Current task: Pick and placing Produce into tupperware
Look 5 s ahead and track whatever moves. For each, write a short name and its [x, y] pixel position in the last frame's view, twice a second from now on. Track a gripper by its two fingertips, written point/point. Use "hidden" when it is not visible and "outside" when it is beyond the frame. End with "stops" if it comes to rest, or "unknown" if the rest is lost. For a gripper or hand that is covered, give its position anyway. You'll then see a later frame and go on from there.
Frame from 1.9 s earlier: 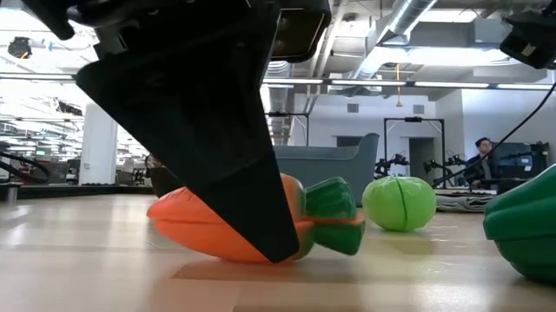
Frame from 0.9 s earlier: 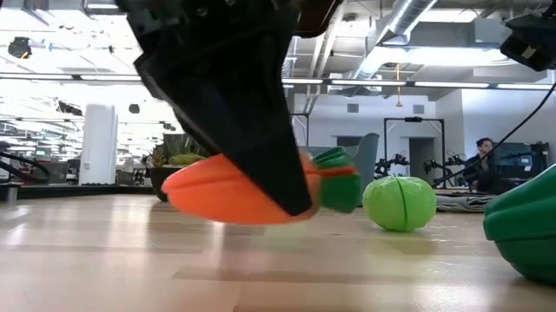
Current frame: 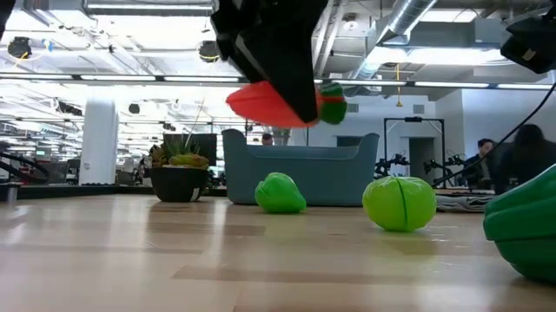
orange toy carrot: [286, 104] [286, 94] [287, 86] [292, 61] [299, 95] [284, 136] [278, 151] hidden hidden hidden hidden
robot's left gripper: [295, 117]/[309, 119] [278, 93]/[286, 101] [291, 90]/[298, 98] [294, 66]/[303, 70] [300, 102]/[309, 104] [286, 140]/[295, 141] [280, 156]/[288, 157] [277, 156]/[288, 159] [295, 139]/[306, 137] [289, 86]/[299, 77] [263, 63]/[274, 54]
robot's right gripper: outside/[512, 32] outside/[512, 32] outside/[524, 28] outside/[537, 24] outside/[551, 25] outside/[542, 27] outside/[528, 34] outside/[525, 35] outside/[521, 41] outside/[519, 55] outside/[517, 56]

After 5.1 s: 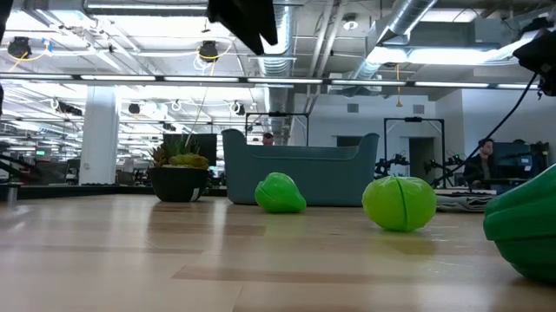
robot's left gripper: [262, 54]/[274, 45] outside outside outside outside outside outside [236, 78]/[247, 50] [248, 113]/[264, 81] [261, 96]/[274, 60] [236, 119]/[262, 93]
robot's right gripper: outside/[517, 56] [553, 2]/[508, 58] [520, 8]/[489, 60] [481, 9]/[466, 58] [457, 15]/[453, 61] [457, 14]/[454, 61] [458, 17]/[452, 61] [443, 29]/[444, 68] [442, 36]/[443, 74] [439, 48]/[440, 84] [440, 49]/[441, 85]

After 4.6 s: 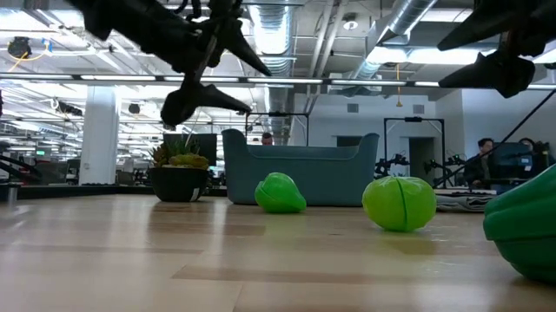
green toy pear: [280, 193] [280, 193] [280, 193] [280, 193] [280, 193] [280, 193] [280, 193] [286, 194] [300, 195] [309, 194] [308, 194]
robot's left gripper: [254, 108]/[272, 75] [239, 125]/[267, 98] [243, 153]/[274, 129] [232, 172]/[264, 153] [246, 181]/[279, 160] [246, 181]/[290, 152] [253, 186]/[297, 156] [262, 200]/[307, 172] [275, 207]/[321, 180] [277, 205]/[322, 179] [287, 197]/[333, 169]

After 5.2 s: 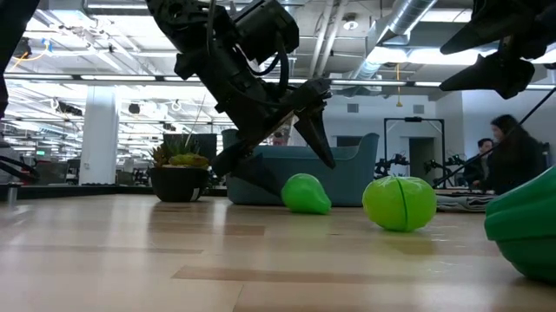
green toy pear: [306, 194] [305, 194] [310, 194] [330, 194] [345, 193] [339, 193] [332, 193] [312, 193] [313, 194] [321, 194] [319, 195]
robot's left gripper: [287, 196]/[332, 169] [289, 172]/[332, 153] [293, 170]/[329, 156] [306, 198]/[321, 206] [322, 195]/[334, 209] [342, 192]/[365, 194] [341, 193]/[363, 196] [321, 201]/[338, 207] [313, 205]/[329, 212] [322, 201]/[340, 206] [321, 195]/[337, 200]

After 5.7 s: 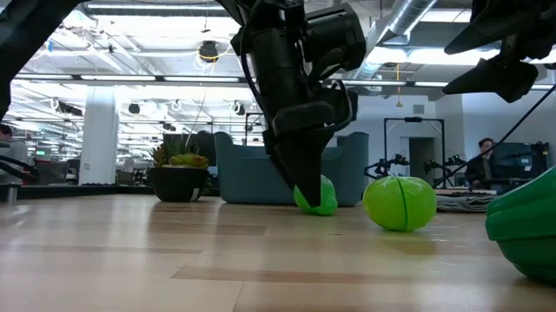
green toy pear: [315, 195] [315, 195] [314, 195] [314, 195] [313, 195] [312, 195] [319, 166] [333, 118] [314, 114] [294, 123] [288, 135]
robot's left gripper: [303, 202]/[314, 207] [310, 199]/[322, 205] [318, 197]/[330, 202] [318, 198]/[328, 202] [317, 198]/[326, 201] [313, 197]/[322, 202] [323, 171]/[334, 170] [342, 117]/[354, 111] [312, 111]/[320, 112] [294, 122]/[301, 126] [292, 130]/[300, 130]

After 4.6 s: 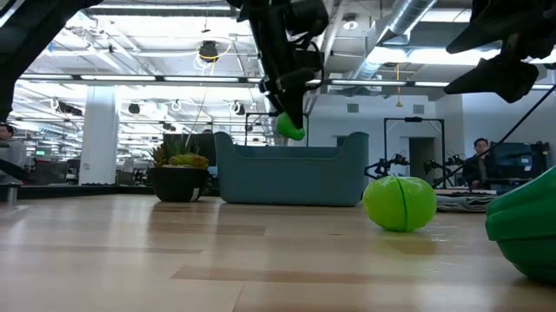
green toy pear: [291, 126] [289, 138] [293, 145] [296, 146] hidden hidden hidden hidden hidden hidden hidden
robot's left gripper: [292, 125]/[299, 127] [292, 133]/[300, 134] [295, 147]/[303, 147] [297, 146]/[306, 146] [296, 146]/[307, 146] [297, 146]/[311, 145] [290, 132]/[300, 124] [282, 57]/[288, 36] [230, 9]/outside [153, 11]/outside [108, 24]/outside
robot's right gripper: [449, 52]/[446, 91] [449, 54]/[447, 93] [449, 55]/[447, 93] [449, 54]/[447, 93] [449, 54]/[447, 93] [449, 54]/[447, 93] [454, 49]/[450, 90] [473, 34]/[462, 85] [467, 35]/[453, 83] [522, 69]/[454, 96] [470, 106]/[406, 111]

